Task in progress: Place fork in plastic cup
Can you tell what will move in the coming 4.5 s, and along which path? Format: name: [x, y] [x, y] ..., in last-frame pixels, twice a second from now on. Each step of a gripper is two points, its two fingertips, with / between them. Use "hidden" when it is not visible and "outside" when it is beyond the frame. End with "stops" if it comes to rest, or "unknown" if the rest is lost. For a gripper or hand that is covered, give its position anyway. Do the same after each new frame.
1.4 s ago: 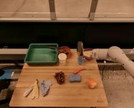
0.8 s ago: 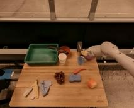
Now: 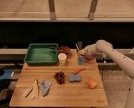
fork: [79, 50] [79, 50] [79, 51] [80, 51] [81, 53] [80, 55] [80, 55] [80, 56] [80, 57] [79, 58]
blue plastic cup: [81, 60] [81, 60] [81, 60] [81, 60] [82, 60] [83, 61] [84, 62] [83, 62] [86, 63] [88, 64]
robot's right gripper: [81, 52]/[81, 52] [81, 52]/[81, 51] [81, 52]/[81, 51] [82, 52]/[83, 52] [83, 54]/[83, 54] [82, 56]/[82, 56] [80, 57]/[83, 56] [79, 58]/[85, 55] [79, 58]/[85, 55] [78, 54]/[85, 50]

